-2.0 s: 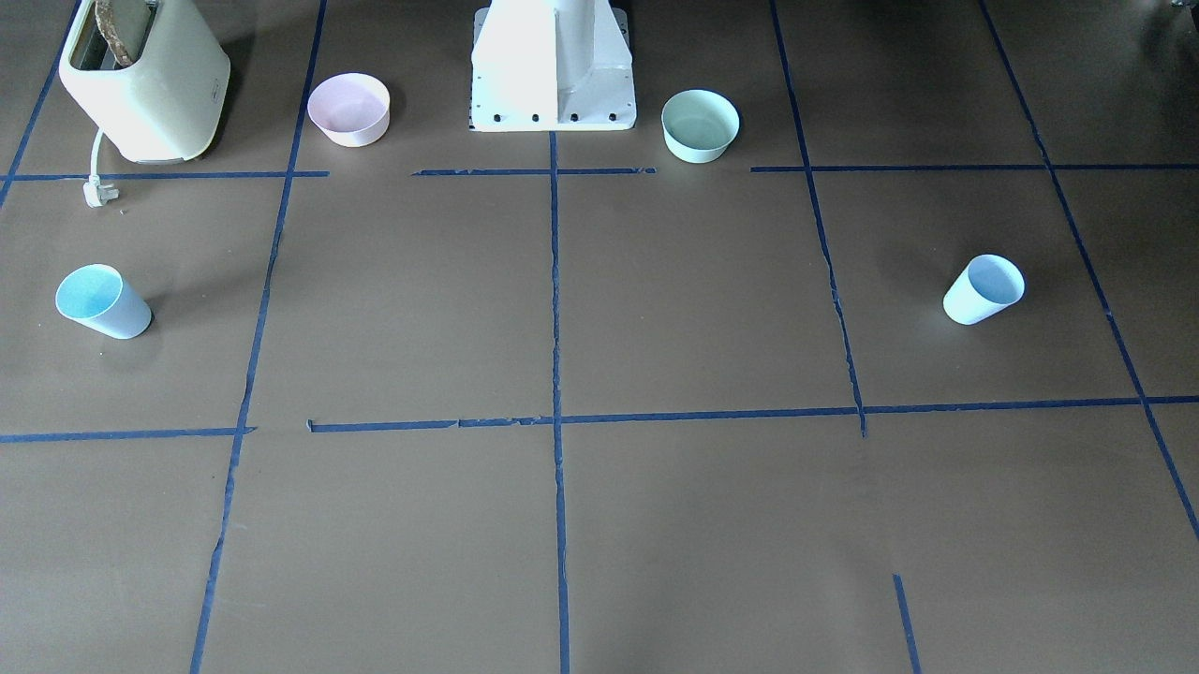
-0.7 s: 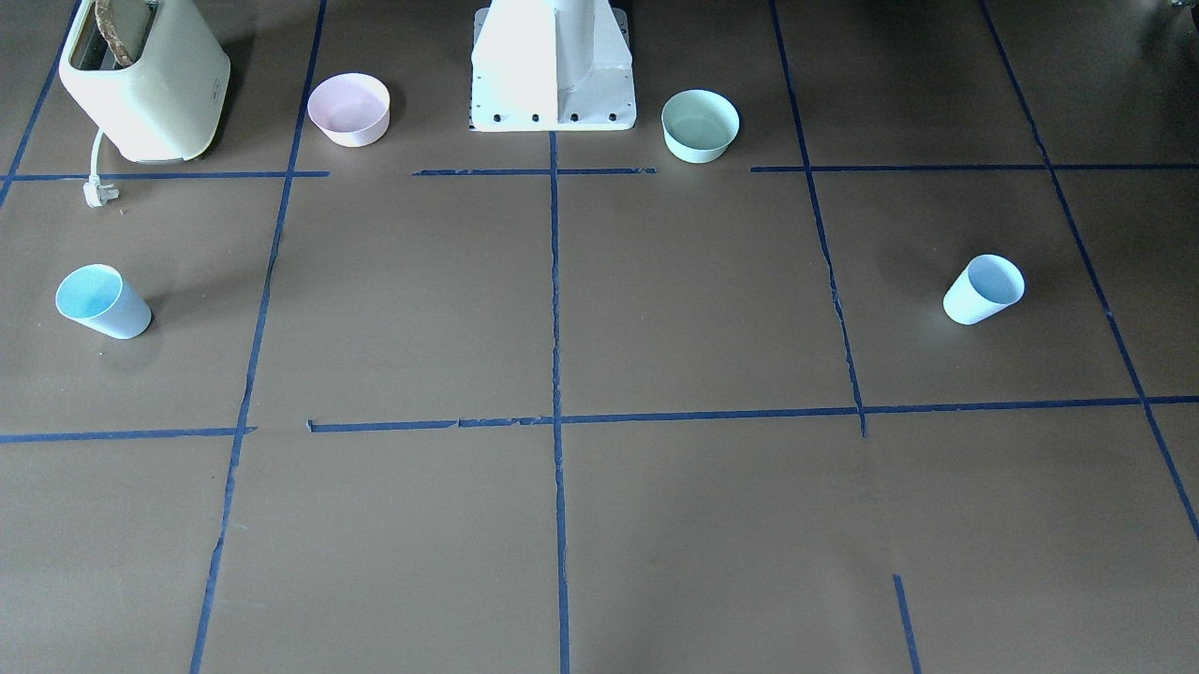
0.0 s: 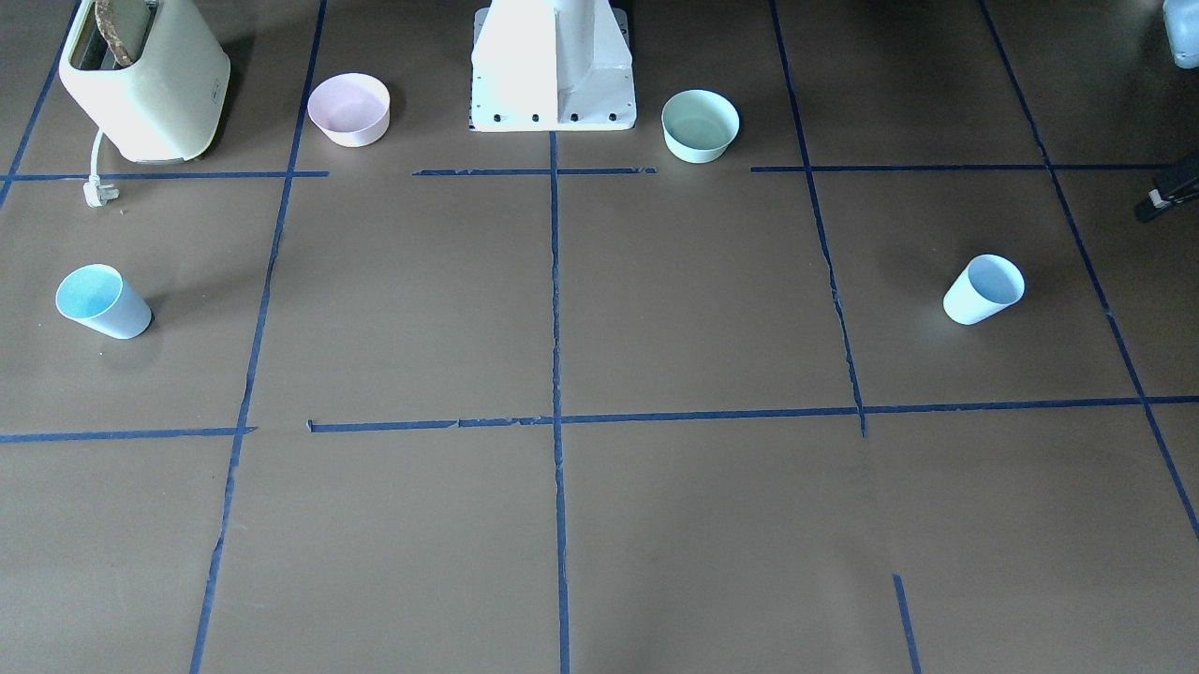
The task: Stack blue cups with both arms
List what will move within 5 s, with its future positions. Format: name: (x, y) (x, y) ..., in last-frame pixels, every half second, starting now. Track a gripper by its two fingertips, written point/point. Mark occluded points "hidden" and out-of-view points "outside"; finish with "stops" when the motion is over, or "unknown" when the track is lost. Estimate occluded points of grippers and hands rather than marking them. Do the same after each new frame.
pale blue cup: (982, 290) (982, 290) (982, 290) (981, 290) (978, 289) (976, 288) (888, 270) (789, 268) (683, 278) (577, 288) (555, 289)
robot's left gripper: outside/(1139, 224) (1099, 252)/(1043, 251) (1044, 274)/(991, 276) (1030, 288)/(977, 291) (1011, 294)/(968, 296) (981, 292)/(979, 292) (935, 269)/(933, 269) (712, 264)/(709, 265) (590, 289)/(588, 289) (567, 295)/(564, 296) (566, 293)/(561, 294)

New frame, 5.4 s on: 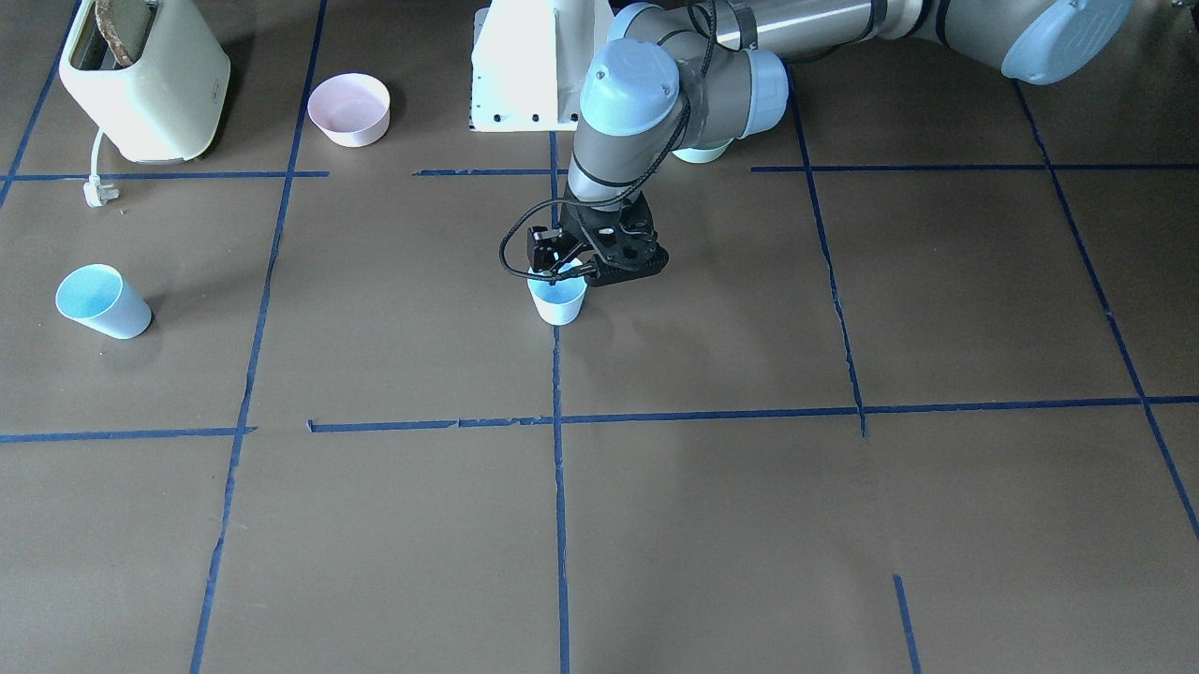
blue cup: (103, 301) (103, 301) (103, 301) (104, 302) (106, 302) (109, 303) (153, 295) (253, 276) (354, 256) (439, 246) (493, 255)
robot's left gripper: (591, 277)/(541, 287) (670, 232)/(601, 243) (764, 194)/(691, 201) (812, 167)/(737, 173) (815, 165)/(740, 171) (816, 165)/(740, 171) (817, 163)/(742, 169) (850, 174)/(775, 181) (968, 196)/(888, 199) (1122, 224)/(1035, 222) outside/(1154, 239)
robot's right gripper: outside outside outside (30, 286)/outside (46, 297)/outside (51, 305)/(1, 301) (54, 306)/(50, 306) (115, 292)/(112, 292) (321, 260)/(319, 260) (459, 237)/(457, 237) (510, 243)/(507, 243)

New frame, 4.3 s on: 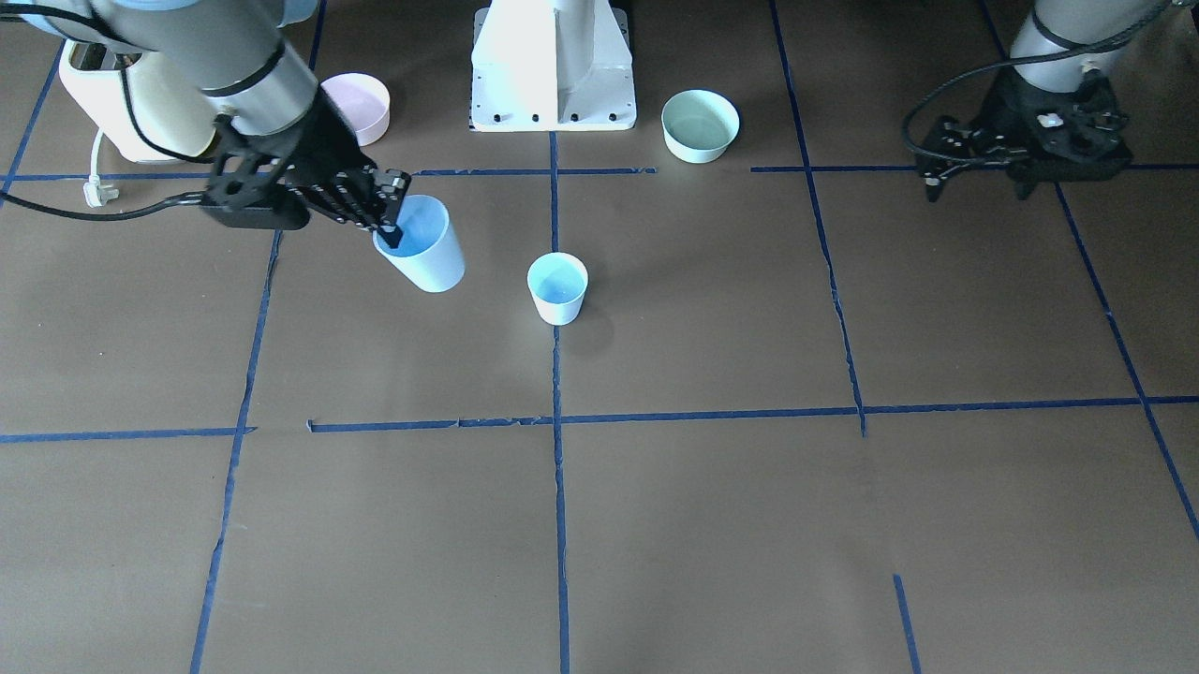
blue cup: (420, 243) (474, 252) (529, 261) (556, 269) (556, 275) stops
robot's left gripper: (1073, 214)/(987, 215) outside/(1120, 233) outside/(1176, 246) outside/(1180, 248) outside/(1196, 249) outside outside outside outside stops
robot's right gripper: (428, 241)/(426, 241) (498, 239)/(496, 239) (515, 249)/(513, 249) (533, 250)/(495, 250) (526, 251)/(450, 254) (370, 295)/(284, 305) (137, 332)/(37, 350) outside outside outside outside

